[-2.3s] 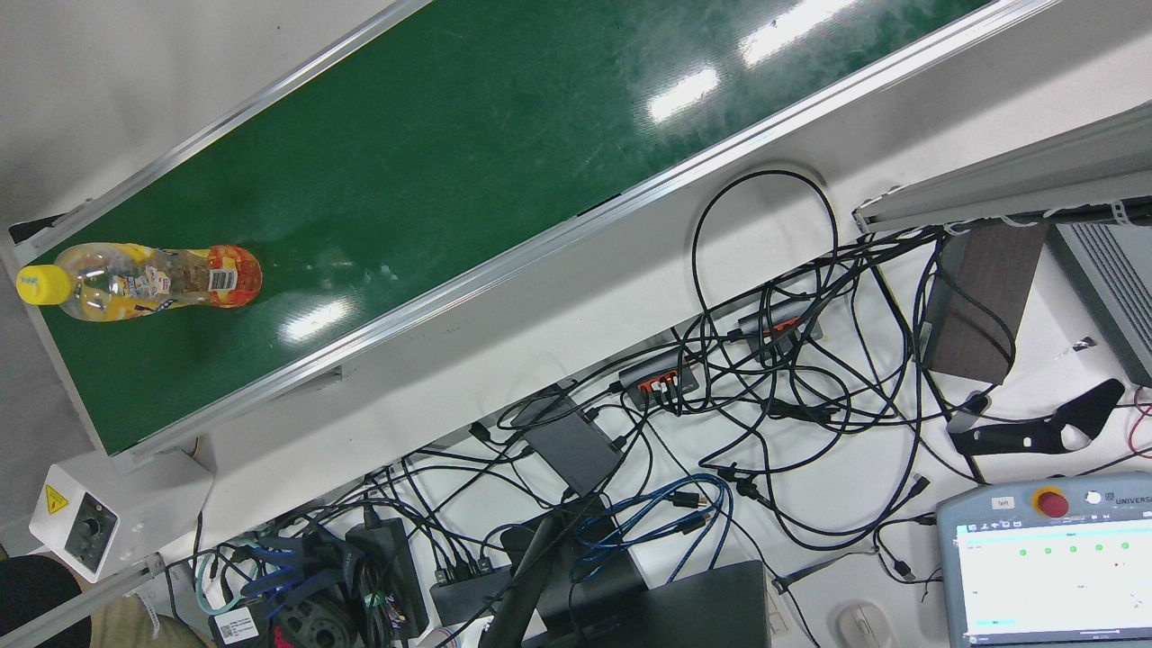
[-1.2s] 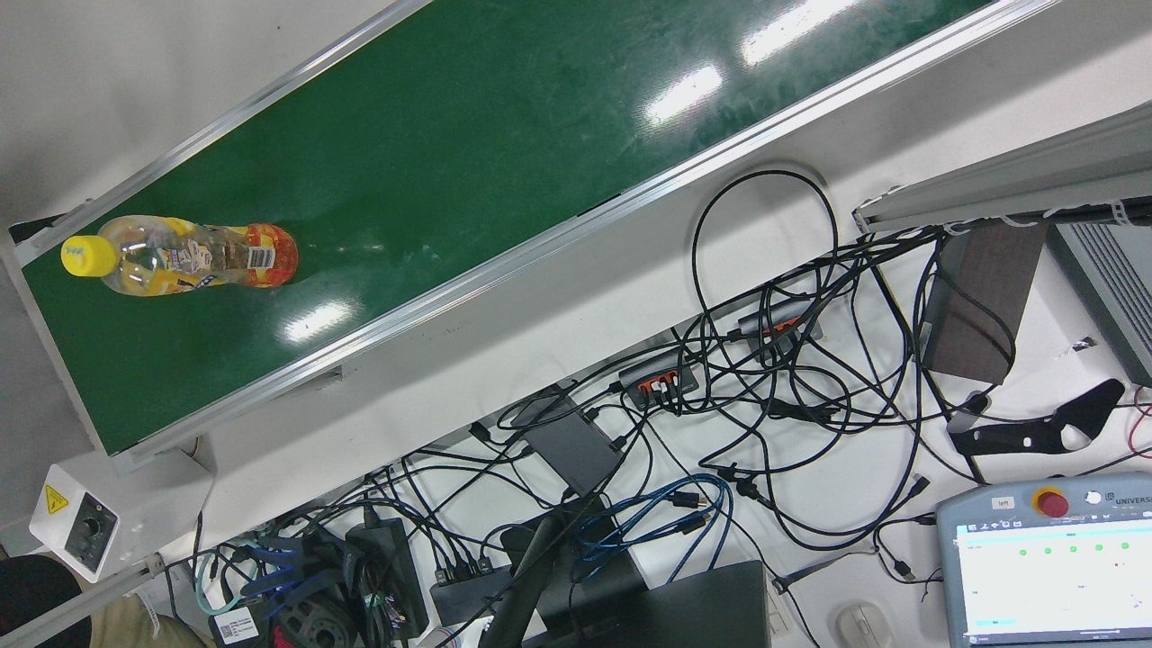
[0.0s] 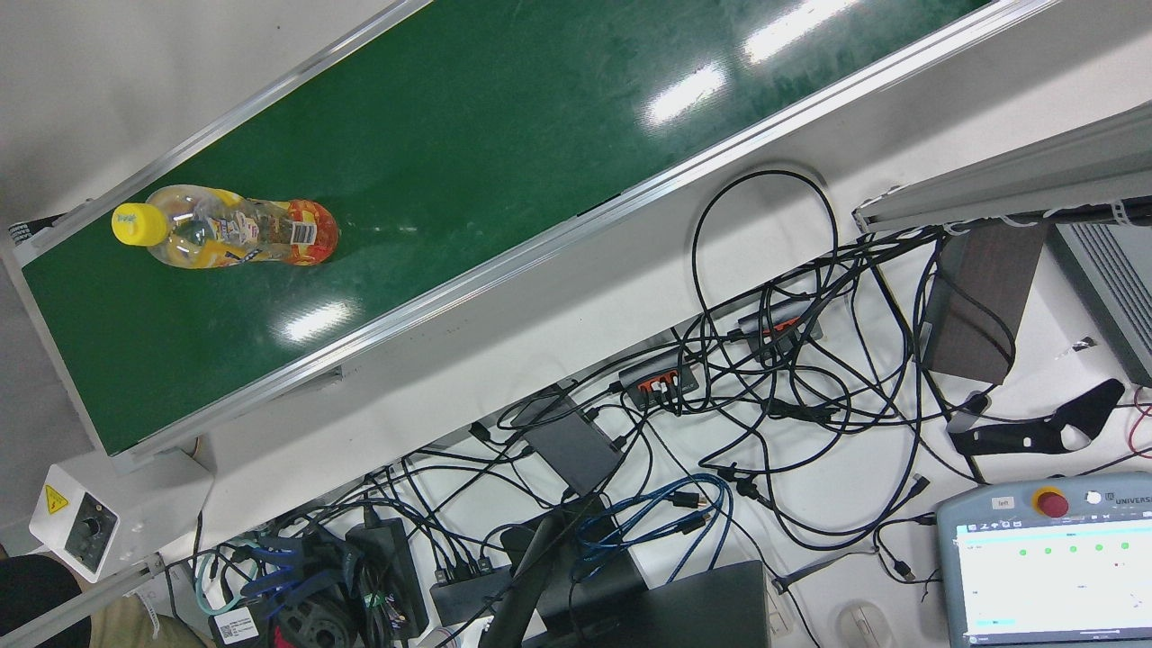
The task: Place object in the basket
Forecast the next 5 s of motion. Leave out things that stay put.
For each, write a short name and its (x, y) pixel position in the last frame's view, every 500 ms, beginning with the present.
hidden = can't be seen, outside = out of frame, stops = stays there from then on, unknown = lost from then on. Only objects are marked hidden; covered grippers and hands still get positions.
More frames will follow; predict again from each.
iced tea bottle with yellow cap: (225, 229) (246, 216) (267, 204) (289, 190) (312, 176) (334, 162) (357, 149) (380, 136) (405, 121) (429, 107) (454, 92)

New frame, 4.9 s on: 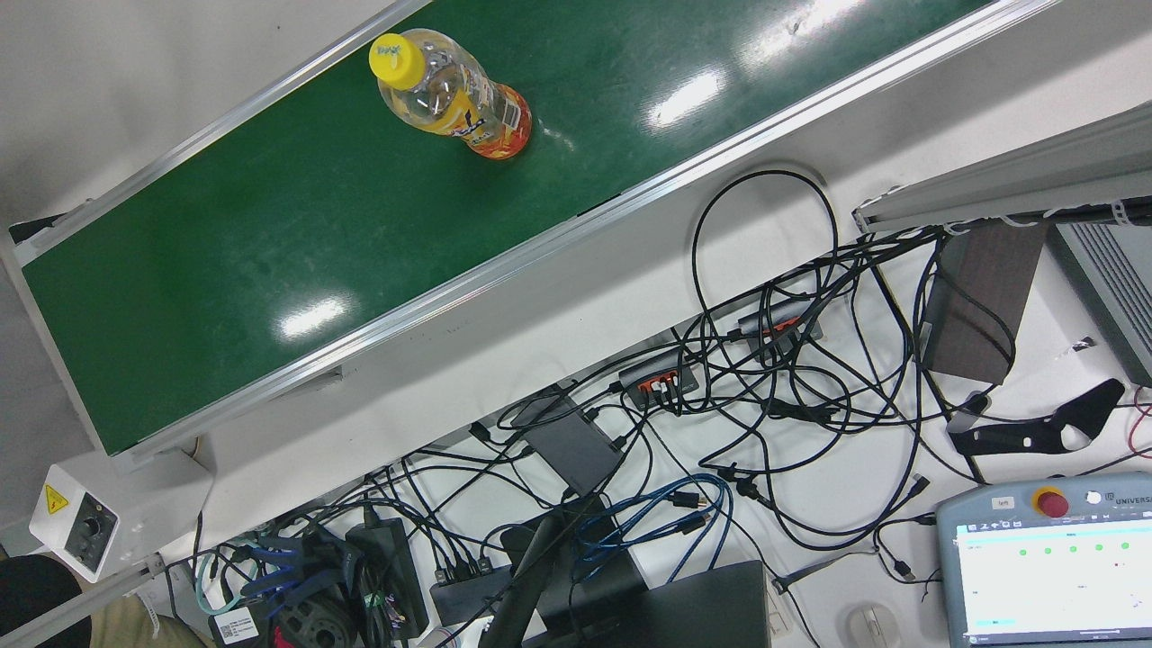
iced tea bottle with yellow cap: (448, 95) (474, 80) (500, 65) (527, 49) (554, 34) (580, 20) (609, 6) (638, 0) (667, 0) (697, 0) (726, 0)

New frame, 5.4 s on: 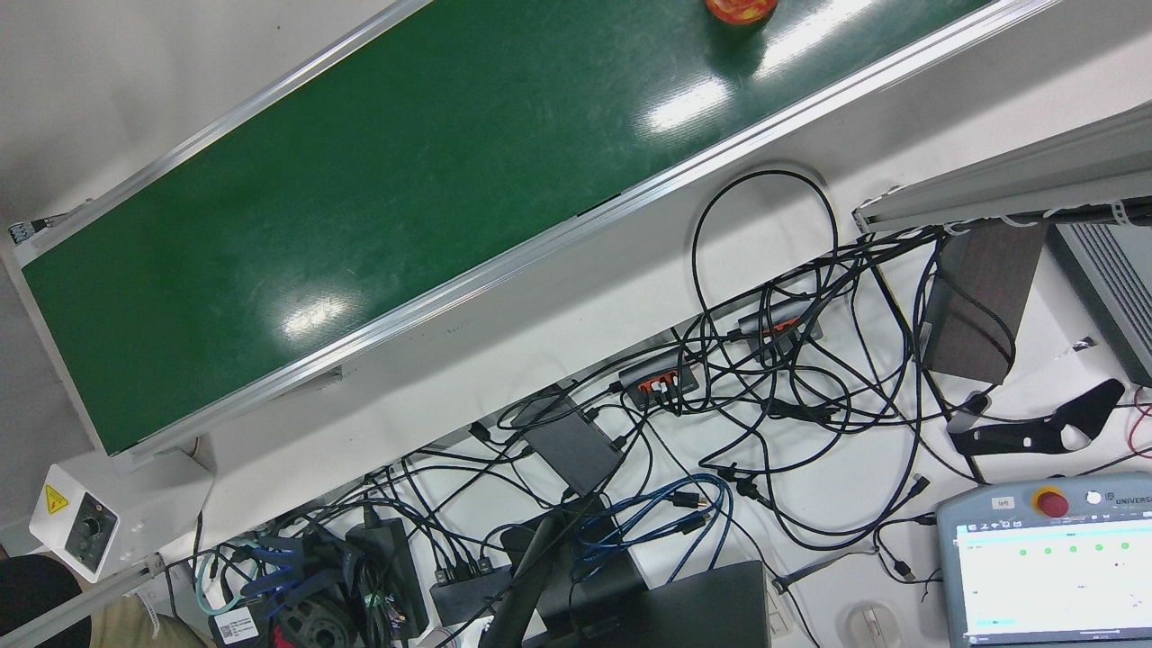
iced tea bottle with yellow cap: (749, 0) (780, 0) hidden hidden hidden hidden hidden hidden hidden hidden hidden

